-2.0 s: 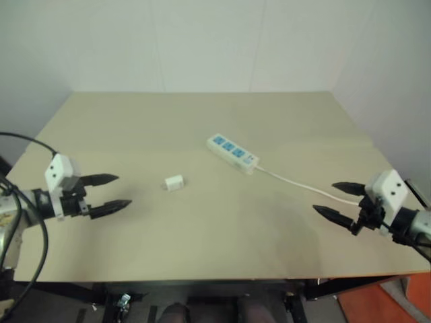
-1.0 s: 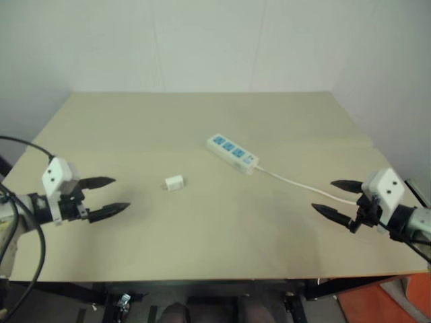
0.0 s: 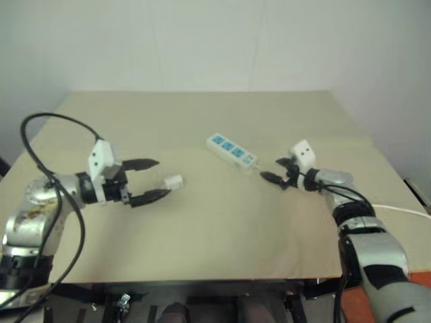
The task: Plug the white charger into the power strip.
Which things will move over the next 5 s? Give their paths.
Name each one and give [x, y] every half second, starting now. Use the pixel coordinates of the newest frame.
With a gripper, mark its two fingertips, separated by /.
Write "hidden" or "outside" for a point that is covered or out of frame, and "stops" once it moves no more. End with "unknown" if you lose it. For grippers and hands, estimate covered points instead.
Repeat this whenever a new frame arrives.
white power strip with blue sockets: [232, 153] [232, 153] [230, 154] [247, 176] [249, 177] [249, 177] [249, 177] [249, 177] [249, 186] [250, 210] [227, 221]
left gripper: [160, 162]/[171, 190] [164, 168]/[176, 196] [166, 171]/[176, 200] [169, 168]/[176, 197] [174, 167]/[181, 196] [173, 169]/[180, 199] [172, 171]/[179, 201] [171, 171]/[179, 200] [173, 166]/[179, 194] [179, 155]/[180, 180] [181, 166]/[179, 188]
right gripper: [275, 161]/[260, 174] [267, 170]/[260, 176] [263, 177]/[261, 178] [286, 197]/[281, 203] [288, 186]/[272, 203] [274, 178]/[256, 192] [270, 179]/[252, 192] [271, 182]/[251, 194] [273, 188]/[257, 203] [278, 203]/[269, 227] [256, 209]/[251, 237]

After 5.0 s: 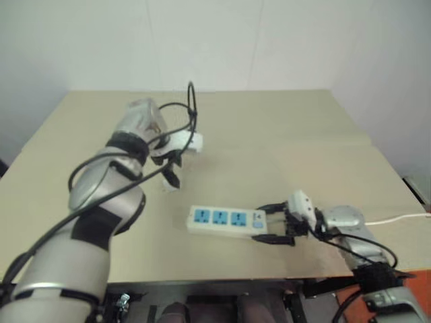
white power strip with blue sockets: [227, 221] [215, 220] [213, 219] [213, 219] [209, 219] [205, 220] [201, 220] [200, 221] stops
white charger: [173, 183] [173, 183] [173, 183] [173, 183] [185, 187] [200, 193] [211, 200] [212, 206] [213, 211] [212, 215] [210, 217]
left gripper: [181, 166]/[179, 188] [183, 168]/[181, 190] [186, 172]/[185, 194] [185, 176]/[185, 189] [197, 179]/[196, 190] [212, 181]/[211, 191] [222, 187]/[221, 197] [223, 193]/[221, 203] [223, 200]/[222, 209] [222, 204]/[221, 214] [219, 207]/[219, 217]
right gripper: [256, 209]/[251, 237] [243, 208]/[238, 235] [240, 207]/[235, 234] [240, 208]/[234, 235] [237, 208]/[231, 235] [232, 207]/[228, 234] [229, 207]/[224, 234] [228, 207]/[224, 235] stops

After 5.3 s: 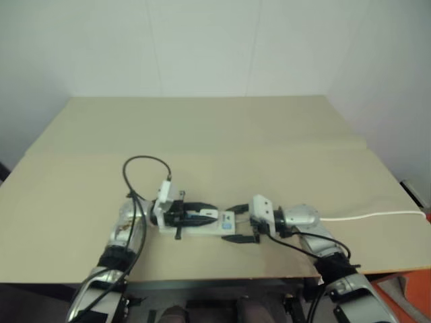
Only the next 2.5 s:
left gripper: [218, 209]/[218, 219] [213, 202]/[213, 222] [198, 192]/[199, 220] [166, 187]/[167, 219] [136, 194]/[138, 226] [131, 193]/[133, 226]
right gripper: [225, 210]/[221, 238] [225, 210]/[221, 237] [224, 209]/[221, 237] [242, 205]/[240, 234] [280, 203]/[279, 234] [300, 207]/[298, 239]

